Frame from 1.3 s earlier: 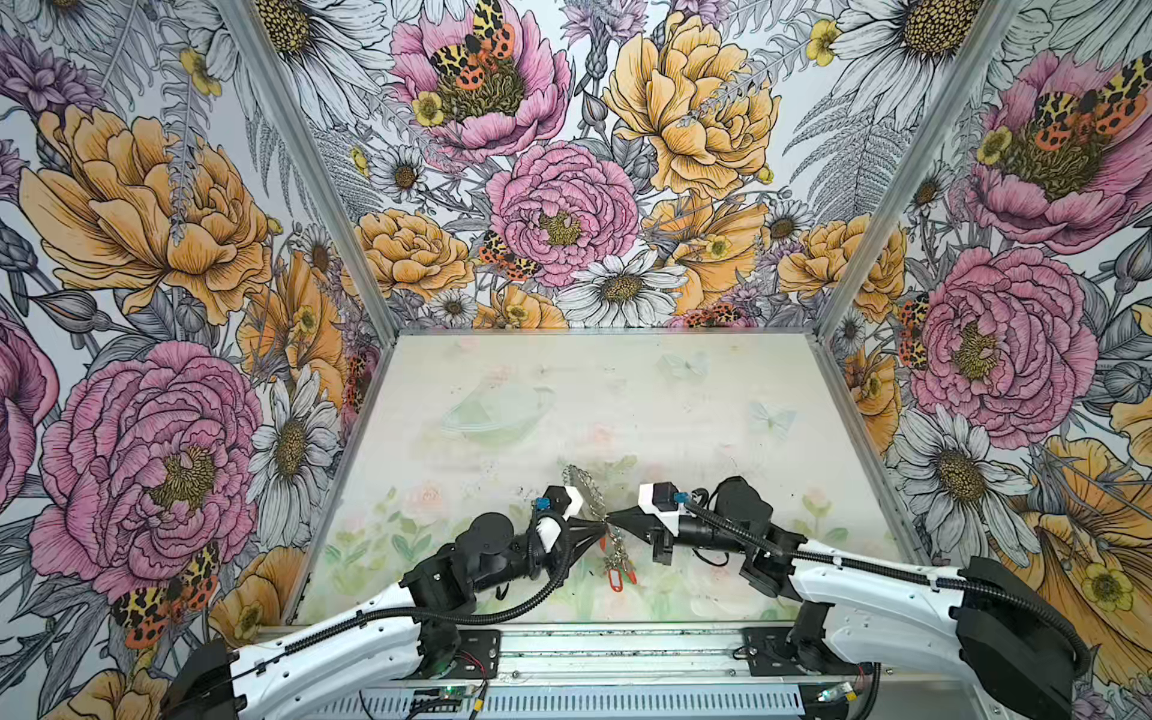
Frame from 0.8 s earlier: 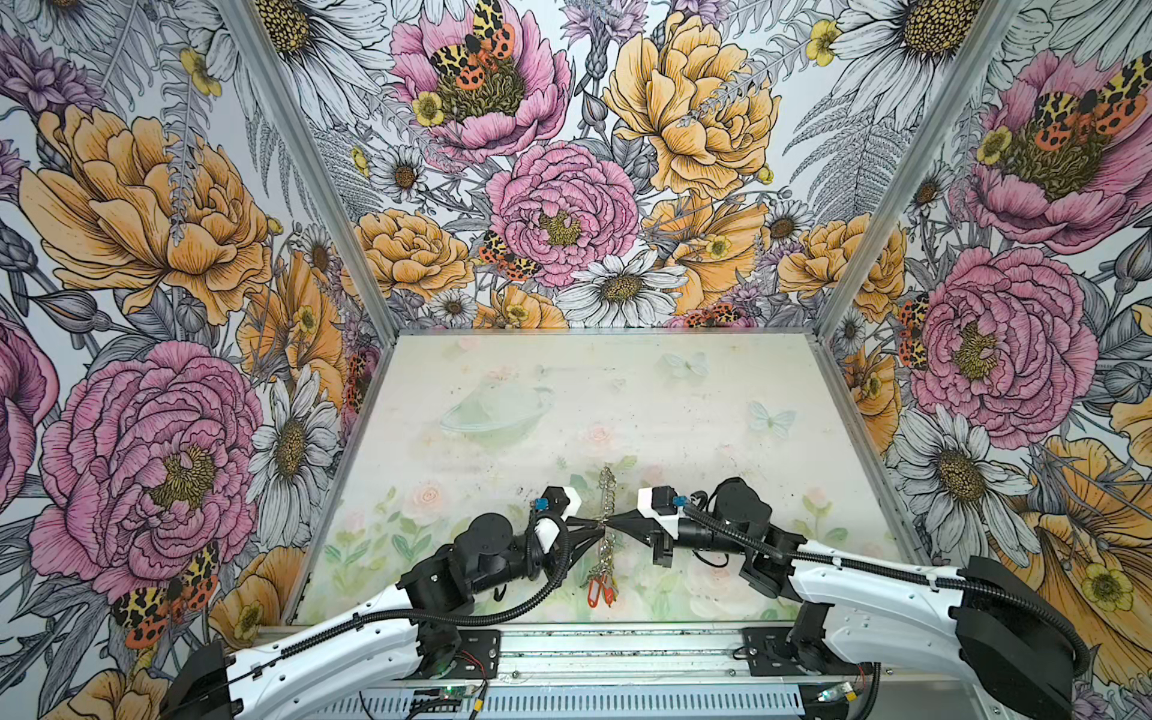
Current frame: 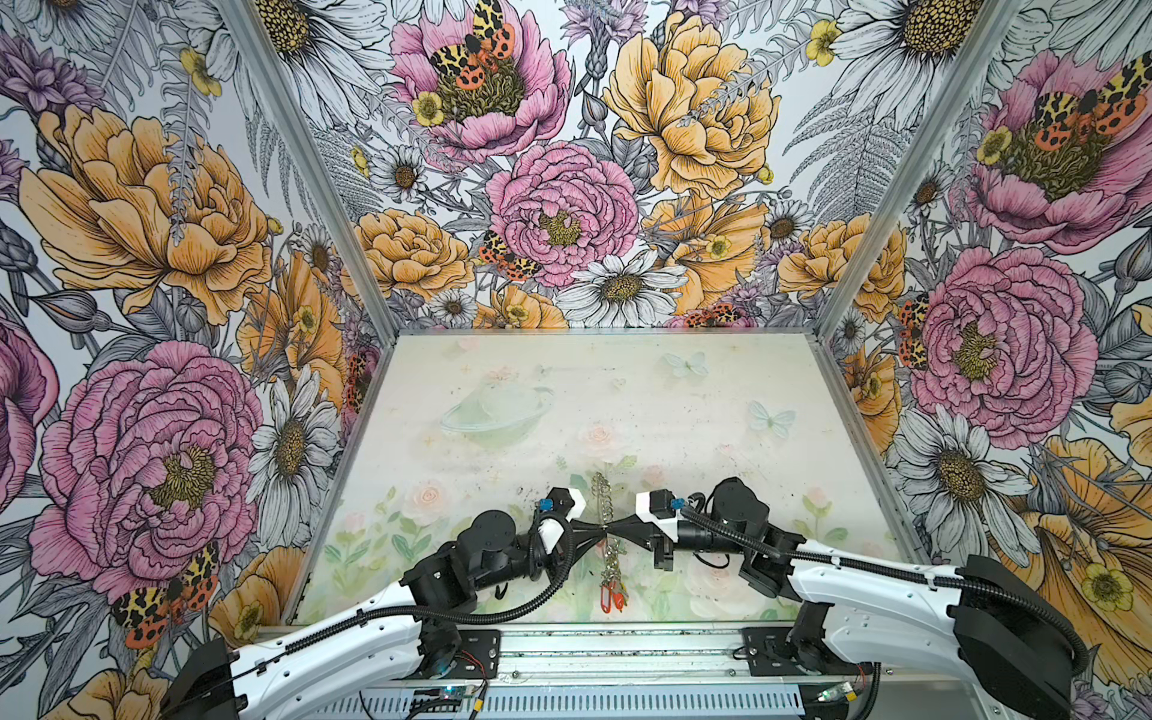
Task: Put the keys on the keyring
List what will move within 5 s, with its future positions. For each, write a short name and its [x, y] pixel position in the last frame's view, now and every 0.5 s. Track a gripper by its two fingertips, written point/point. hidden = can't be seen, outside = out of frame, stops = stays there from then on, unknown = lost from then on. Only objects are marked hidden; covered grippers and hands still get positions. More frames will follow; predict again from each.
large metal keyring with tagged keys: [607, 533] [603, 529] [603, 529] [598, 493] [599, 493] [597, 490] [594, 484] [604, 482] [604, 446] [589, 438] [585, 443]
robot's left gripper: [603, 529]/[605, 533] [603, 534]/[604, 536] [602, 534]/[602, 534] [595, 488]/[595, 488] [598, 479]/[598, 479] [602, 479]/[602, 479] [605, 479]/[605, 479] [600, 469]/[611, 472] [547, 461]/[561, 462] [553, 452]/[565, 459] [565, 454]/[568, 458]
robot's right gripper: [605, 528]/[605, 528] [604, 532]/[604, 531] [603, 529]/[603, 529] [622, 493]/[629, 481] [618, 510]/[629, 496] [606, 511]/[619, 495] [610, 490]/[615, 486] [614, 488]/[617, 486] [629, 462]/[631, 461] [613, 453]/[614, 452] [607, 461]/[608, 459]

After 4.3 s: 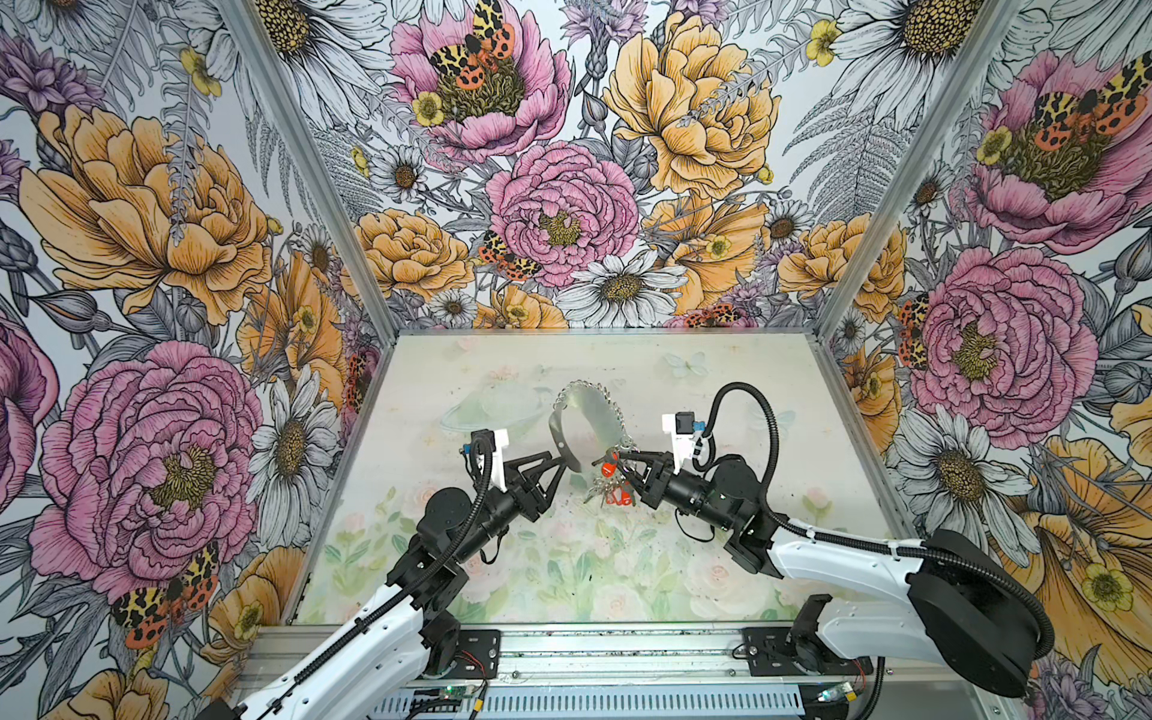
large metal keyring with tagged keys: [590, 436] [586, 441] [583, 441] [571, 427] [517, 418] [547, 429] [592, 437] [611, 438] stops
robot's left gripper: [551, 454]/[565, 460] [562, 453]/[569, 460] [566, 457]/[566, 457] [560, 422]/[560, 422] [514, 411]/[514, 411] [532, 399]/[532, 399] [628, 426]/[637, 436] [574, 408]/[618, 428] [420, 440]/[469, 432] [436, 421]/[481, 419] [428, 422]/[472, 416]
robot's right gripper: [614, 453]/[615, 452] [611, 455]/[612, 454] [607, 463]/[607, 462] [644, 463]/[658, 453] [678, 465]/[699, 454] [706, 455]/[756, 447] [720, 454]/[772, 449] [752, 439]/[808, 446] [743, 442]/[791, 442] [755, 423]/[801, 427] [756, 418]/[802, 425]

